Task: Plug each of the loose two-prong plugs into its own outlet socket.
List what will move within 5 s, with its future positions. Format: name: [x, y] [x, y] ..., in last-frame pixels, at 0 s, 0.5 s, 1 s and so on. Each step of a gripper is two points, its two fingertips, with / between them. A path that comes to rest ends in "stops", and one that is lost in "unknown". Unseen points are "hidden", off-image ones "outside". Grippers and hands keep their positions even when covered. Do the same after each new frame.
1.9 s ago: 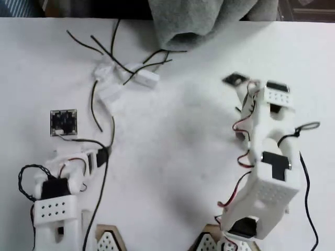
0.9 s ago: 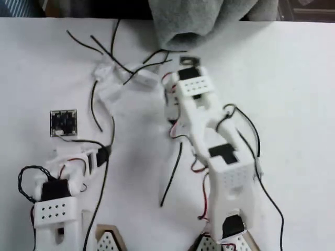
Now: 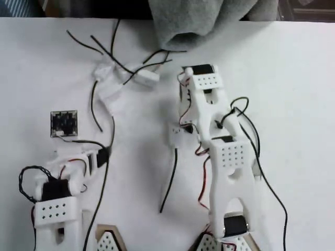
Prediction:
white outlet socket with black cord: [175, 151] [164, 154] [137, 156] [137, 156] [136, 152] [143, 146] [151, 145] stops
right gripper: [186, 132]/[196, 128] [170, 137]/[179, 133] [130, 144]/[139, 139] [123, 143]/[135, 137] [127, 139]/[141, 135] [142, 131]/[156, 132] [160, 105]/[174, 106] [221, 115]/[238, 116] [247, 153]/[265, 156] [250, 169]/[268, 173] [249, 170]/[266, 174]

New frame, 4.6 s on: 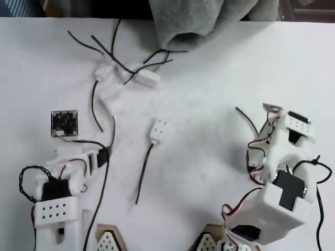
white two-prong plug with black cord: [255, 150] [254, 149] [254, 148] [254, 148] [254, 148] [245, 132] [171, 65] [162, 44] [140, 64] [145, 92] [167, 121]
left gripper: [112, 147]/[109, 146] [112, 147]/[109, 146] [112, 147]/[109, 146] [112, 147]/[109, 146] [111, 147]/[108, 146] [111, 147]/[108, 146] [111, 147]/[108, 146] [111, 147]/[108, 146] [126, 142]/[122, 142] [157, 129]/[153, 129] [176, 119]/[148, 103]
right gripper: [250, 172]/[267, 175] [249, 170]/[265, 174] [247, 169]/[263, 173] [247, 168]/[261, 172] [250, 168]/[259, 172] [237, 157]/[245, 158] [187, 94]/[196, 90] [169, 66]/[183, 63] [162, 80]/[176, 76] [163, 86]/[172, 81] [171, 98]/[180, 92]

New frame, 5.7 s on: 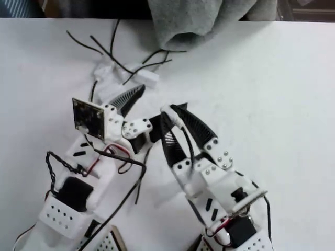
white two-prong plug with black cord: [183, 133] [181, 137] [178, 141] [170, 128] [160, 110] [150, 92] [145, 102] [143, 108] [146, 110] [150, 109] [146, 110]
left gripper: [187, 104]/[144, 84] [179, 98]/[140, 83] [171, 93]/[135, 82] [156, 97]/[122, 90] [139, 103]/[107, 102] [122, 110]/[92, 113] [119, 111]/[90, 115] stops
right gripper: [162, 110]/[171, 105] [161, 111]/[170, 105] [159, 112]/[169, 105] [160, 111]/[168, 104] [160, 110]/[168, 104] [161, 109]/[168, 103] [158, 118]/[165, 113] [157, 124]/[163, 119] stops

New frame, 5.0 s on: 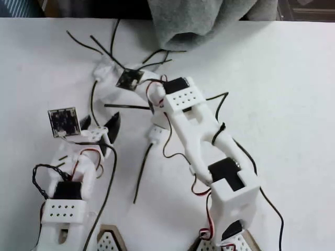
white outlet socket with black cord: [152, 145] [151, 145] [151, 144] [150, 144] [149, 144] [149, 145] [152, 146] [155, 147] [157, 145] [160, 141] [158, 125]
white two-prong plug with black cord: [146, 110] [146, 109] [147, 108] [147, 107] [147, 106] [148, 108] [148, 114] [149, 119] [156, 117] [172, 110] [179, 100]
left gripper: [119, 111]/[90, 115] [119, 111]/[90, 115] [119, 111]/[90, 115] [119, 111]/[90, 115] [119, 111]/[90, 115] [121, 113]/[91, 116] [125, 118]/[95, 118] [129, 123]/[100, 119] [153, 132]/[122, 122] [176, 146]/[145, 130] [182, 135]/[155, 120]
right gripper: [159, 125]/[165, 120] [159, 125]/[166, 120] [159, 125]/[166, 119] [160, 125]/[167, 119] [159, 126]/[168, 120] [163, 122]/[172, 115] [172, 110]/[182, 101] [181, 99]/[192, 87] [222, 113]/[234, 100] [254, 135]/[267, 121] [257, 141]/[270, 127]

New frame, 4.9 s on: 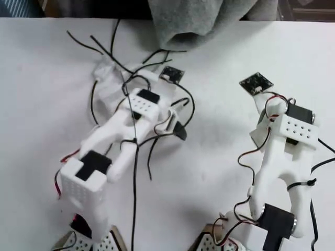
white outlet socket with black cord: [159, 128] [153, 112] [144, 79] [158, 79] [171, 84] [173, 85] stops
white two-prong plug with black cord: [179, 102] [177, 91] [163, 61] hidden [202, 82] stops
left gripper: [185, 140]/[155, 123] [169, 116]/[157, 109] [152, 79]/[140, 76] [158, 82]/[141, 78] [156, 72]/[125, 67] [135, 98]/[91, 89] [109, 133]/[54, 121] [89, 150]/[33, 139] [76, 142]/[37, 137] [64, 133]/[40, 135] [63, 134]/[59, 134]
right gripper: [257, 141]/[270, 127] [257, 141]/[270, 127] [263, 142]/[275, 128] [263, 142]/[275, 128] [262, 142]/[275, 128] [264, 138]/[291, 126] [266, 133]/[312, 123] [265, 131]/[317, 123] [260, 131]/[297, 126] [255, 132]/[277, 130] [222, 138]/[227, 138]

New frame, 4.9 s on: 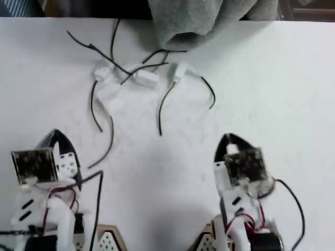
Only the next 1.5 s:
left gripper: [58, 129]/[54, 129] [84, 153]/[80, 152] [92, 169]/[88, 168] [92, 169]/[88, 168]
right gripper: [226, 134]/[231, 133] [207, 157]/[211, 155] [211, 174]/[215, 172] [212, 175]/[216, 173]

